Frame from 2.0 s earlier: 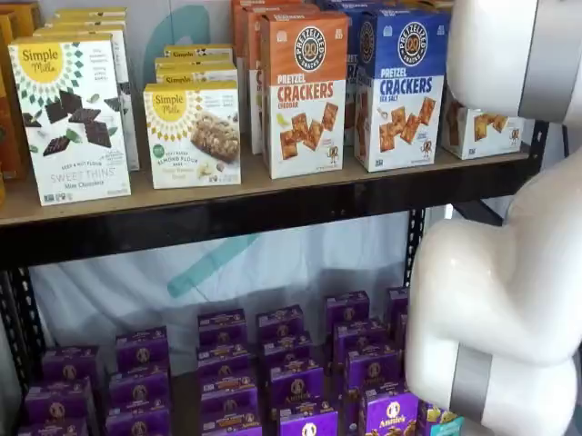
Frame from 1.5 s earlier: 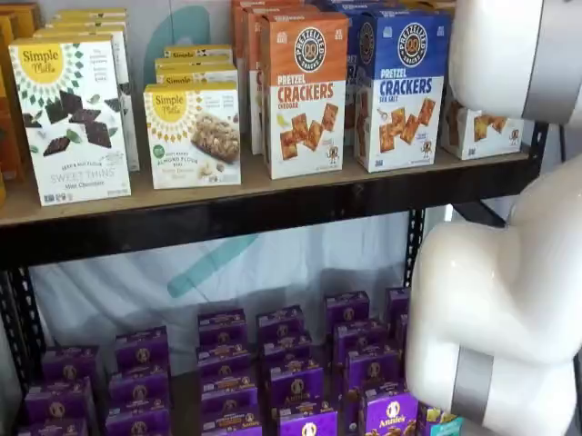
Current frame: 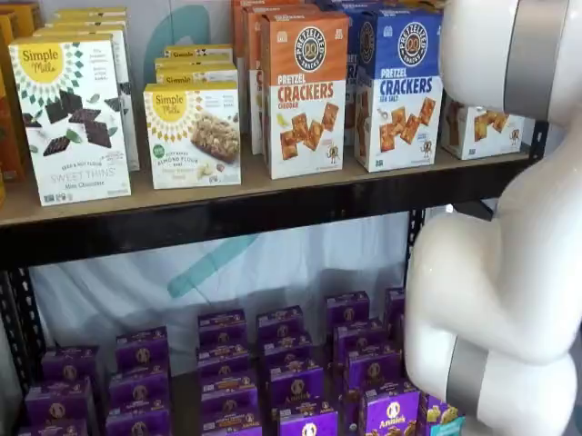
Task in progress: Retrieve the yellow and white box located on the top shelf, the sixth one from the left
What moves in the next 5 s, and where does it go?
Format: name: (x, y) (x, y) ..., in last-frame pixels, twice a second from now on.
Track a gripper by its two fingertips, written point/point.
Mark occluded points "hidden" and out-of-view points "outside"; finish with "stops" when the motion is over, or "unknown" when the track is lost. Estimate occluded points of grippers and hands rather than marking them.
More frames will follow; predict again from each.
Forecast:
robot gripper: (473, 48)/(555, 45) (474, 43)/(553, 40) (474, 39)/(552, 36) (473, 36)/(550, 34) (472, 35)/(548, 32) stops

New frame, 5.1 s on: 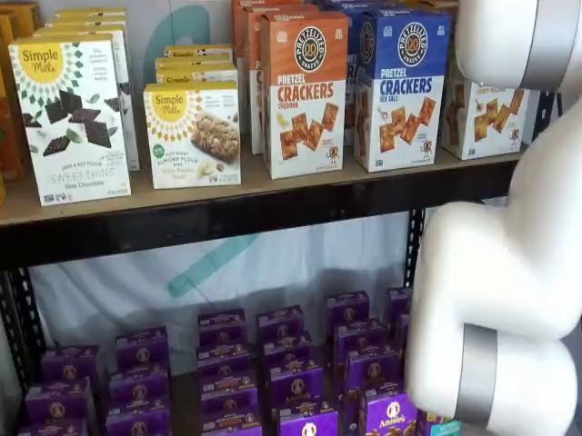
yellow and white pretzel crackers box: (490, 81) (491, 81) (492, 81) (493, 81) (493, 81) (493, 81) (493, 82) (495, 81) (500, 84) (506, 93) (511, 109)
robot gripper: (472, 32)/(547, 29) (474, 32)/(545, 29) (475, 32)/(543, 29) (477, 32)/(542, 29) (478, 32)/(542, 29) (478, 32)/(543, 29) (480, 33)/(544, 30) (482, 32)/(547, 30) (487, 34)/(553, 31) (493, 41)/(562, 38) (497, 54)/(570, 52)

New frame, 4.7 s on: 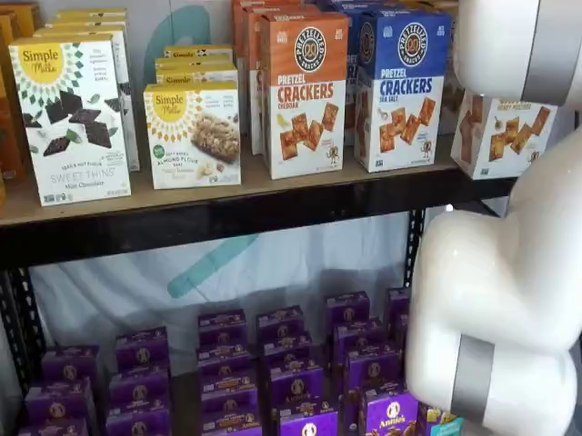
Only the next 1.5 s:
yellow and white pretzel crackers box: (508, 97) (512, 116) (502, 145) (484, 165)
robot gripper: (495, 45)/(566, 42) (499, 61)/(573, 58) (488, 87)/(565, 84) (469, 105)/(550, 101)

